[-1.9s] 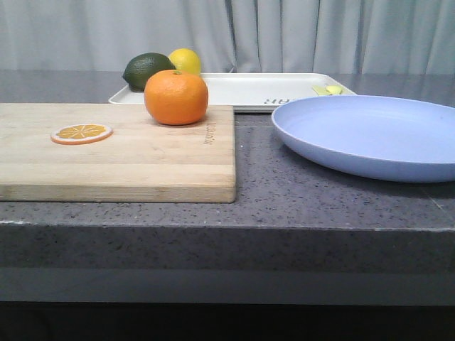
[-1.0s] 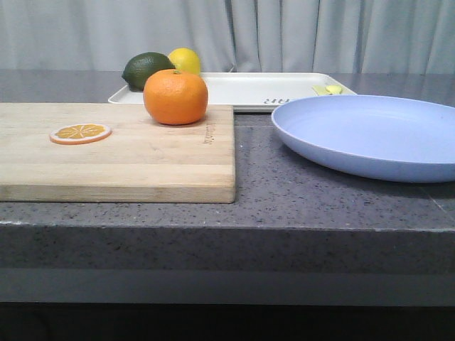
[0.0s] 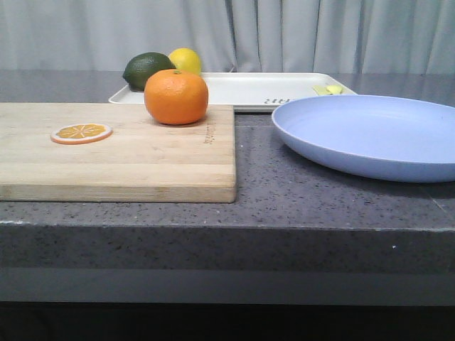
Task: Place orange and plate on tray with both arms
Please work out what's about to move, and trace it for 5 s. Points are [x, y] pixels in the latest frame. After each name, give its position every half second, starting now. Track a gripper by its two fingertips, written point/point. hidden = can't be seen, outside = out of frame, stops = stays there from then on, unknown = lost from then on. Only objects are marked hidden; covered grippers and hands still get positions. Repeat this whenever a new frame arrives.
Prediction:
whole orange: [176, 97] [176, 97] [176, 97] [176, 97] [176, 97] [176, 97] [181, 89] [259, 70] [351, 106] [380, 116] [384, 117]
robot's left gripper: outside outside outside [115, 37]/[165, 39] [169, 91]/[213, 101] [174, 117]/[216, 129] [178, 115]/[214, 125] [261, 91]/[302, 102] [355, 125]/[403, 141] [365, 119]/[423, 138] outside

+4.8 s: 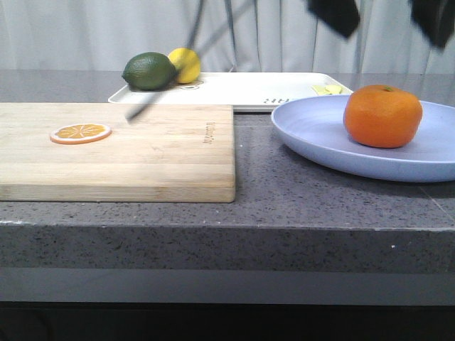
whole orange: [384, 117] [384, 117] [384, 117] [384, 117] [384, 117] [384, 117] [384, 117] [381, 115] [381, 113] [381, 101] [363, 54]
light blue plate: [385, 138] [385, 138] [385, 138] [385, 138] [385, 138] [385, 138] [385, 138] [383, 136] [381, 133] [378, 120] [357, 69]
robot's left gripper: [365, 38]/[431, 45] outside outside outside outside outside outside outside stops
robot's right gripper: outside outside outside outside outside outside [449, 113]/outside outside outside outside [428, 98]/[432, 103]

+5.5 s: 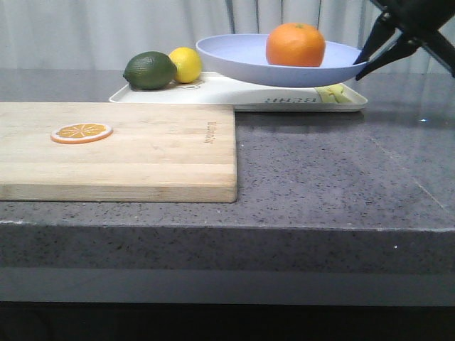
whole orange: [296, 48] [262, 65] [261, 72] [262, 73] stops
light blue plate: [282, 60] [251, 75] [251, 81] [253, 82] stops
robot's right gripper: [340, 86]/[344, 89] [300, 91]/[303, 93] [298, 99]/[301, 101] [300, 99]/[303, 101] [300, 99]/[303, 102] [288, 92]/[318, 110] [293, 18]/[328, 35] outside outside outside outside

